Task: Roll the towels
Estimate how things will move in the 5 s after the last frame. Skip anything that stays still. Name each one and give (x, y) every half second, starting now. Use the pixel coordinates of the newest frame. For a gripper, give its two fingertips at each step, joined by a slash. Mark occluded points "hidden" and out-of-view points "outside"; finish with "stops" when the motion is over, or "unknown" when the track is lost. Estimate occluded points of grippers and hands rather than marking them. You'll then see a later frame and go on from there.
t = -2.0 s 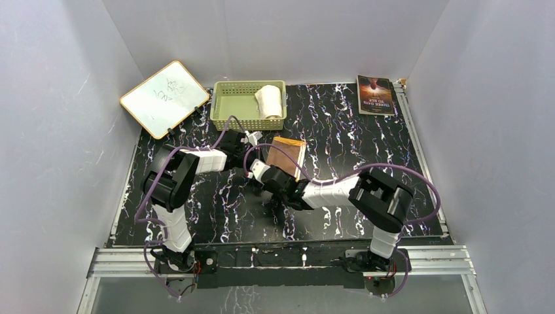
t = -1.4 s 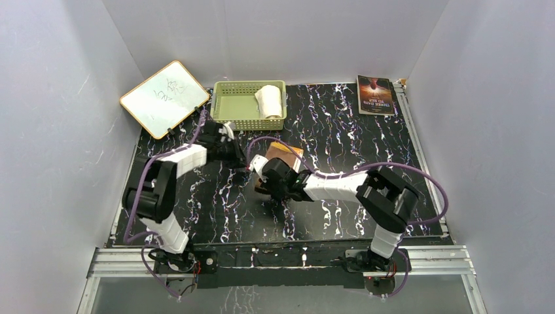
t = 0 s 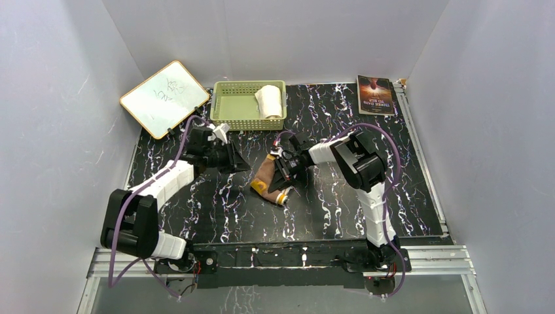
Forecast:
brown and orange towel: (272, 180) (273, 180) (273, 180) (272, 179) (273, 178) (274, 176) (271, 175) (256, 187) stops
robot's left gripper: (248, 169)/(251, 168) (263, 191)/(264, 191) (264, 182)/(265, 182) (267, 179)/(268, 179) (269, 179)/(270, 178) (269, 179)/(270, 179) (266, 179)/(266, 178) (249, 180)/(251, 179) (226, 169)/(236, 165) (237, 181)/(243, 177) (244, 185)/(247, 182)
robot's right gripper: (268, 192)/(269, 193) (268, 191)/(269, 191) (268, 191)/(269, 192) (270, 184)/(275, 185) (270, 184)/(280, 174) (269, 197)/(275, 187) (270, 193)/(273, 188) (259, 197)/(260, 195) stops

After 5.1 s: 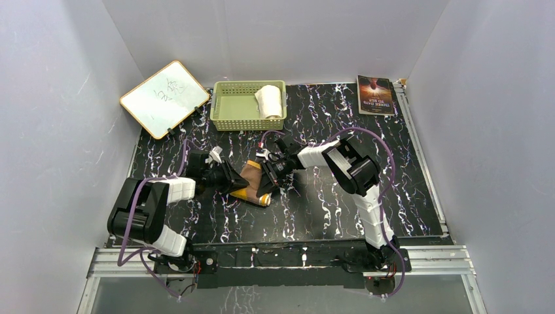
robot's left gripper: (245, 185)/(248, 183) (245, 185)/(248, 183) (246, 184)/(248, 183) (246, 184)/(249, 182) (247, 184)/(249, 182) (234, 172)/(242, 168) (226, 171)/(235, 166) (238, 174)/(241, 172) (248, 183)/(249, 182) stops
robot's right gripper: (257, 197)/(258, 198) (257, 194)/(264, 187) (254, 202)/(261, 187) (252, 207)/(256, 192) (253, 196)/(255, 189) (252, 202)/(254, 197) (255, 200)/(257, 198) (256, 196)/(258, 197) (256, 196)/(258, 197) (254, 194)/(259, 194) (254, 188)/(266, 179)

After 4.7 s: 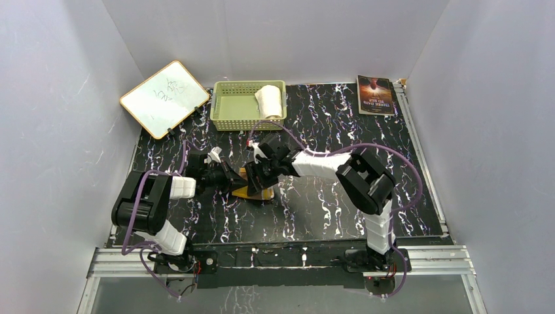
brown and orange towel: (254, 185) (253, 182) (254, 183) (254, 183) (253, 183) (251, 182) (247, 180) (242, 178) stops
robot's left gripper: (248, 184)/(249, 183) (248, 183)/(248, 182) (247, 183)/(248, 183) (247, 183)/(248, 183) (247, 183)/(248, 183) (247, 183)/(248, 183) (237, 173)/(238, 172) (227, 167)/(229, 166) (233, 174)/(234, 173) (235, 166)/(236, 165) (235, 166)/(236, 165)
robot's right gripper: (249, 193)/(259, 189) (261, 185)/(273, 171) (261, 201)/(264, 181) (255, 198)/(256, 175) (256, 203)/(254, 183) (255, 194)/(255, 185) (252, 192)/(252, 186) (242, 182)/(244, 179) (239, 174)/(241, 173) stops

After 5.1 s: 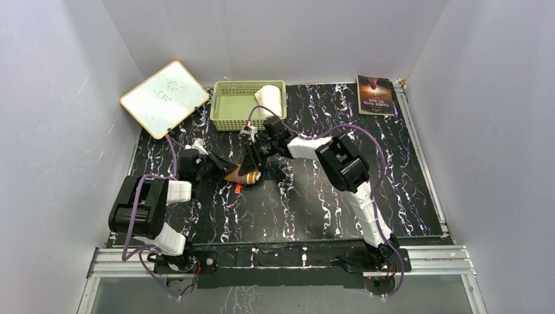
brown and orange towel: (241, 175) (239, 173) (239, 174) (239, 174) (238, 175) (237, 175) (237, 172) (234, 122) (241, 73) (254, 96) (259, 102)
robot's left gripper: (235, 166)/(236, 165) (233, 167)/(234, 166) (232, 168)/(233, 167) (234, 167)/(235, 166) (234, 167)/(235, 166) (234, 167)/(235, 166) (233, 166)/(234, 165) (189, 129)/(200, 120) (193, 144)/(204, 135) (198, 153)/(210, 145) (201, 158)/(212, 149)
robot's right gripper: (239, 174)/(242, 172) (252, 161)/(266, 153) (245, 149)/(261, 131) (246, 188)/(248, 162) (241, 186)/(241, 162) (240, 180)/(239, 162) (240, 177)/(240, 168) (248, 150)/(252, 143) (245, 72)/(252, 71) (249, 105)/(255, 105) (261, 107)/(266, 108)

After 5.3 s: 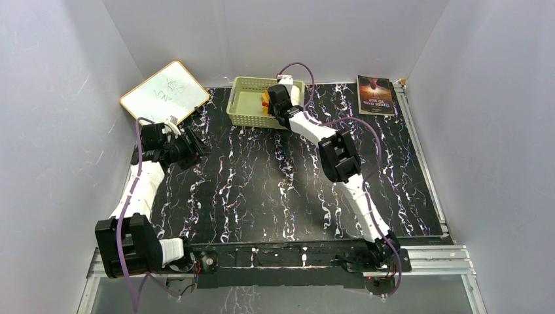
brown and orange towel: (272, 101) (275, 89) (278, 84) (281, 93) (282, 98) (280, 101) stops
robot's left gripper: (201, 159)/(212, 150) (202, 159)/(213, 150) (203, 159)/(214, 150) (206, 162)/(217, 153) (210, 164)/(220, 155) (210, 165)/(220, 157) (209, 168)/(220, 159) (205, 160)/(217, 152) (183, 125)/(205, 119) stops
robot's right gripper: (274, 107)/(280, 107) (280, 100)/(286, 100) (278, 82)/(285, 82) (281, 103)/(287, 102) (279, 106)/(286, 104) (275, 108)/(286, 107) (269, 105)/(285, 105) (266, 92)/(289, 91) (290, 104)/(314, 107) (321, 122)/(345, 129) (319, 123)/(344, 130)

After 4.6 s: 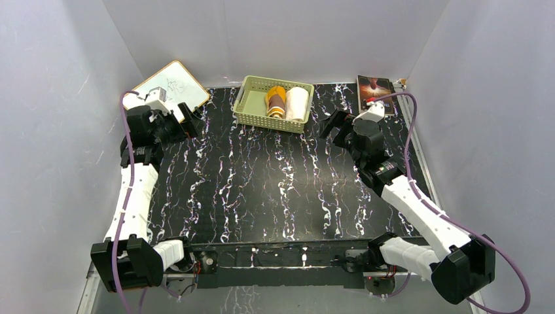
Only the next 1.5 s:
robot's left gripper: (182, 128)/(204, 122) (181, 127)/(204, 121) (188, 140)/(207, 128) (178, 128)/(200, 118)
robot's right gripper: (321, 121)/(345, 129) (318, 123)/(344, 129) (315, 138)/(340, 146) (314, 141)/(339, 148)

